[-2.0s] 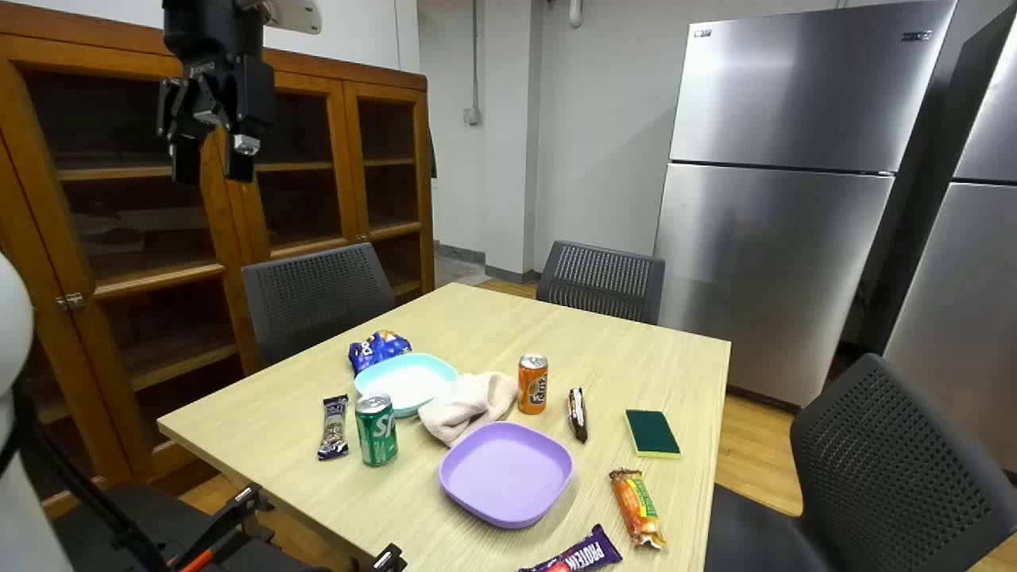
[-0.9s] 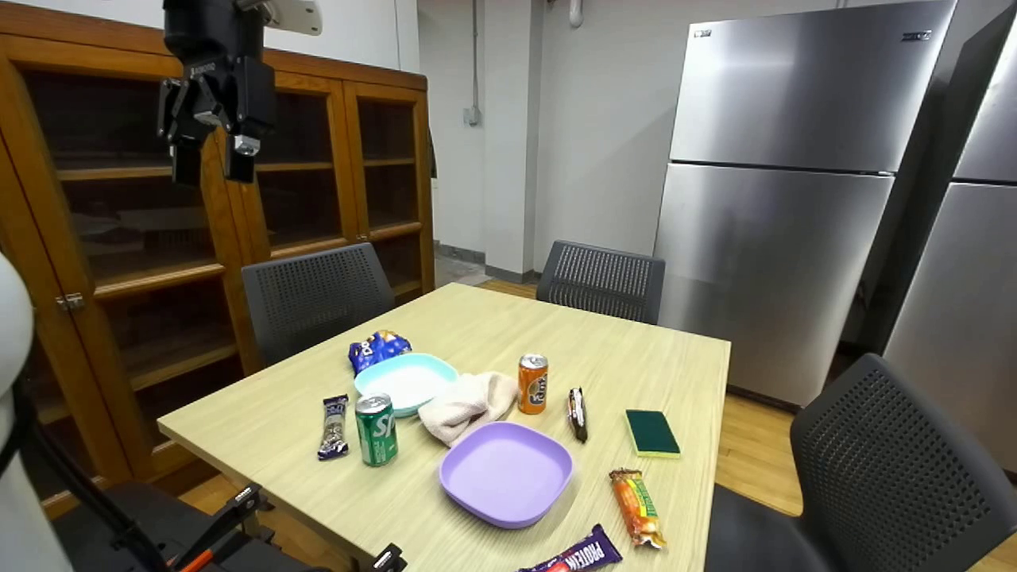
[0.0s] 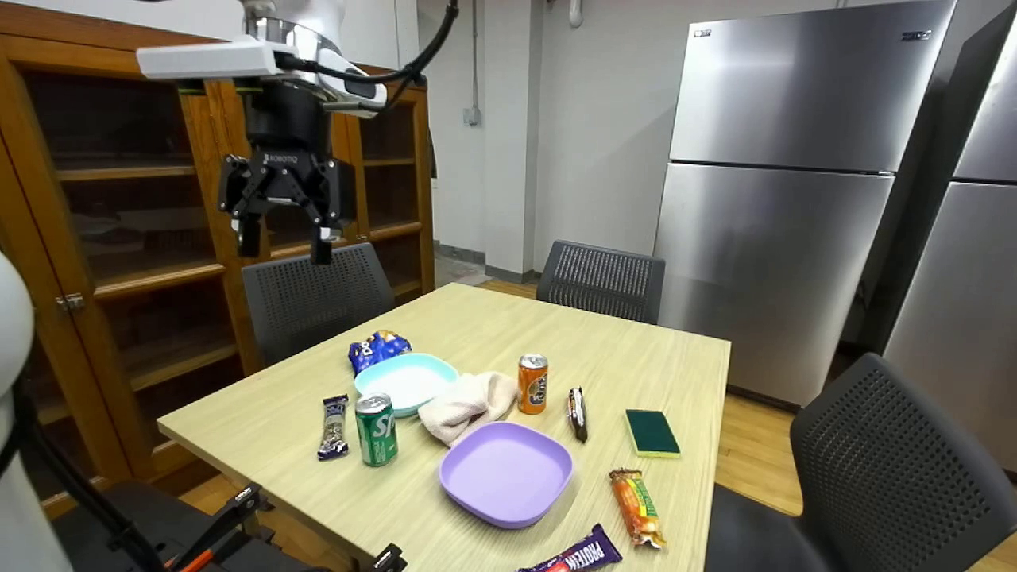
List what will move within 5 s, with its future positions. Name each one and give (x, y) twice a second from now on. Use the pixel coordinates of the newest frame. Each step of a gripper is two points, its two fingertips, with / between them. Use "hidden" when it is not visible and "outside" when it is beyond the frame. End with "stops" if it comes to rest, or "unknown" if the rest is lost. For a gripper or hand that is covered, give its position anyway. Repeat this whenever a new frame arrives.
gripper: (324, 265)/(254, 258) (375, 299)/(308, 297) (383, 328)/(319, 326) (384, 327)/(321, 324) (382, 338)/(320, 336) (390, 362)/(332, 361) (391, 384)/(336, 382) (394, 400)/(340, 397) (396, 410)/(343, 407) (395, 417)/(344, 414) (386, 421)/(352, 419)

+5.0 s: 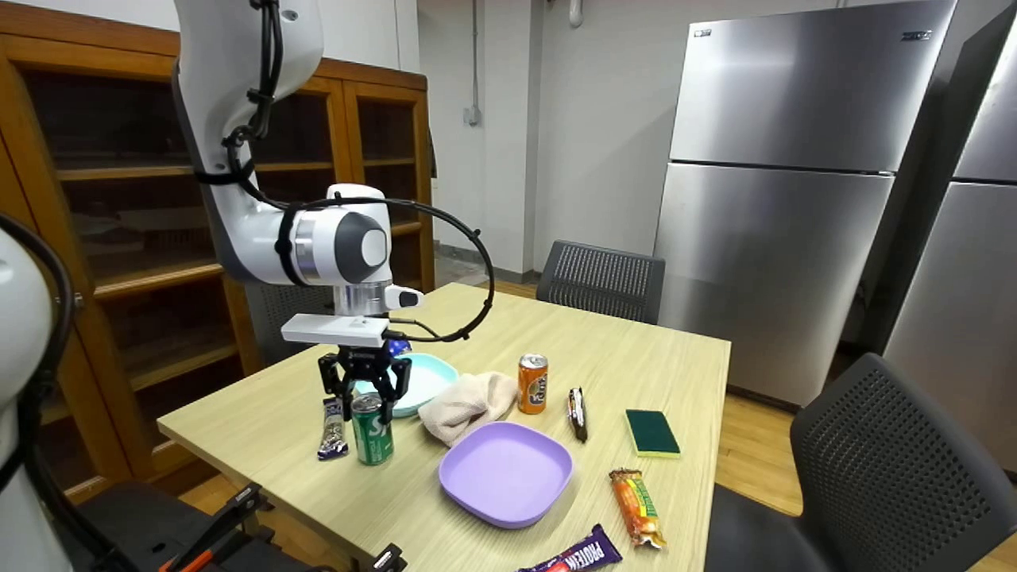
green soda can: (372, 429) (363, 419) (379, 380) (396, 358) (400, 367) (395, 375) stops
gripper: (386, 421)/(352, 419) (376, 410)/(341, 408) (392, 368)/(359, 367) (410, 349)/(379, 348) (415, 359)/(385, 358) (408, 367)/(378, 366) (409, 370)/(379, 369) (415, 363)/(372, 362) (413, 338)/(367, 337) (444, 322)/(397, 322) (484, 332)/(437, 329)

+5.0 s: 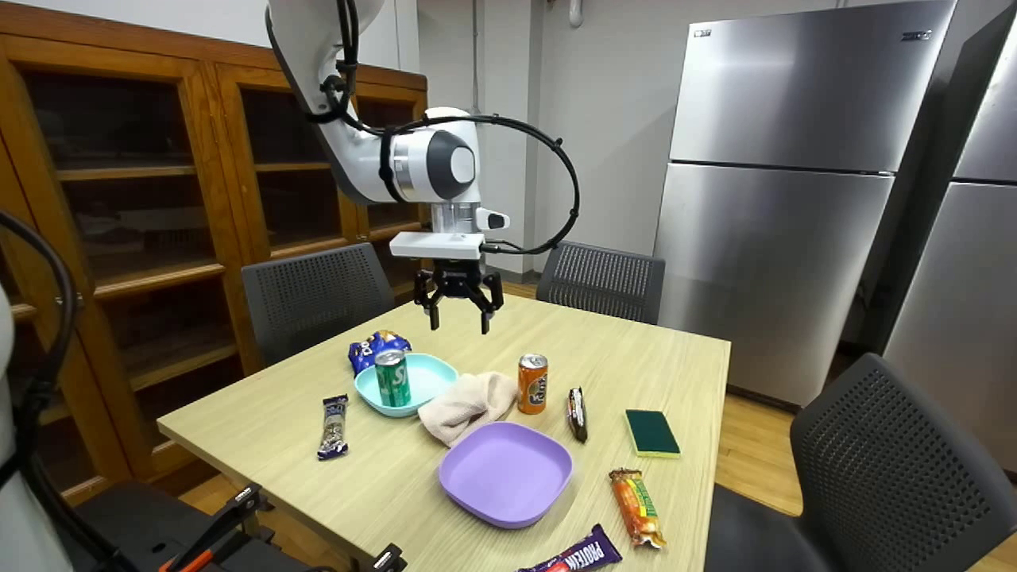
gripper: (484, 332)/(437, 329) (518, 347)/(470, 343) (525, 358)/(477, 351) (525, 357)/(477, 351) (526, 357)/(479, 351) (547, 347)/(502, 340) (558, 357)/(514, 350) (560, 365)/(517, 358) (559, 372)/(516, 365) (557, 376)/(516, 369) (551, 378)/(522, 373)

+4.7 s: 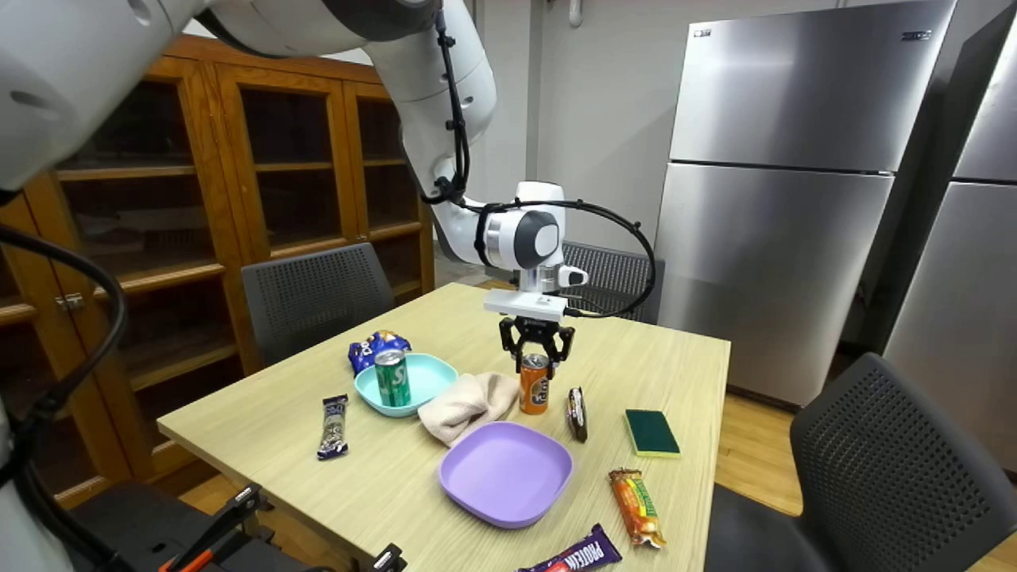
orange soda can: (534, 384) (534, 366) (529, 345) (502, 327) (462, 331) (437, 342) (430, 354) (432, 360) (435, 362) stops
gripper: (551, 378)/(521, 373) (550, 374)/(521, 370) (552, 334)/(521, 332) (521, 318)/(491, 316) (480, 322)/(450, 318) (455, 335)/(426, 330) (448, 349)/(419, 343) (448, 355)/(421, 349) (454, 352)/(427, 347) (456, 356)/(429, 350) (462, 353)/(425, 347)

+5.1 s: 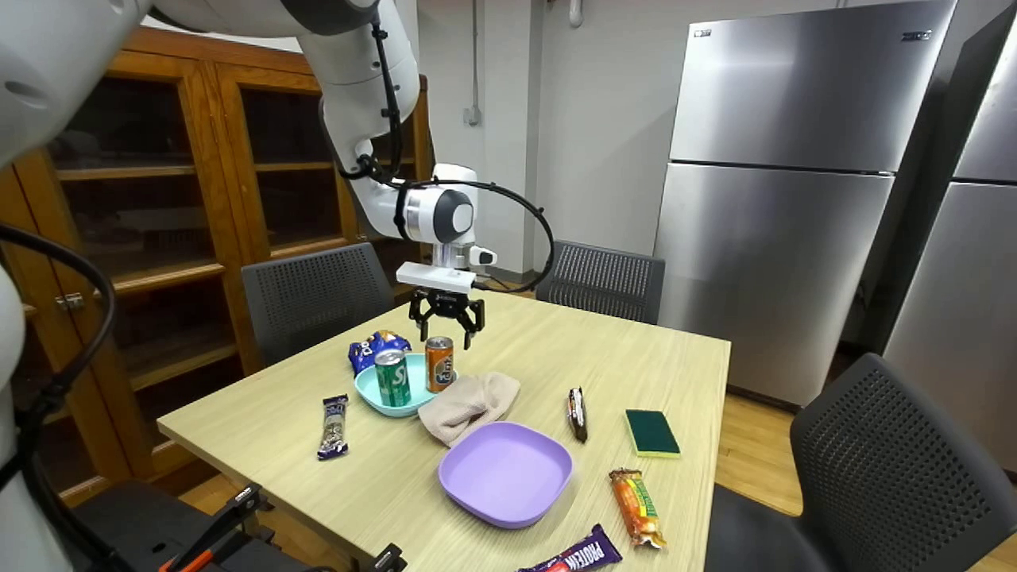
gripper: (466, 349)/(426, 342) (475, 315)/(433, 310) (498, 293)/(455, 288) (525, 298)/(480, 294) (531, 302)/(485, 299) (531, 302)/(485, 299) (531, 302)/(485, 299) (531, 302)/(485, 299) (545, 320)/(497, 320) (577, 354)/(528, 354) (592, 381)/(545, 380)

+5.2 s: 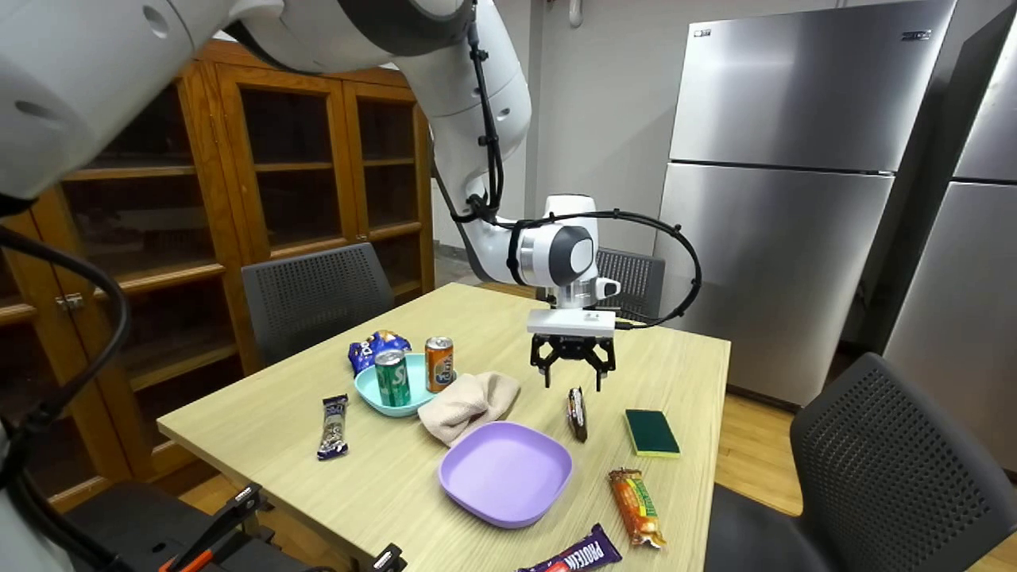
dark brown candy bar: (577, 415) (577, 415) (577, 415) (579, 407) (581, 399) (584, 385) (583, 361) (556, 366) (517, 382) (485, 408) (475, 431)
gripper: (597, 389)/(550, 387) (604, 404)/(558, 401) (604, 409)/(558, 407) (593, 412)/(569, 410) (585, 410)/(580, 409) (589, 385)/(588, 385) (589, 357)/(589, 357) (565, 360)/(565, 360) (524, 375)/(524, 375) (493, 400)/(493, 400) (484, 426)/(483, 426)

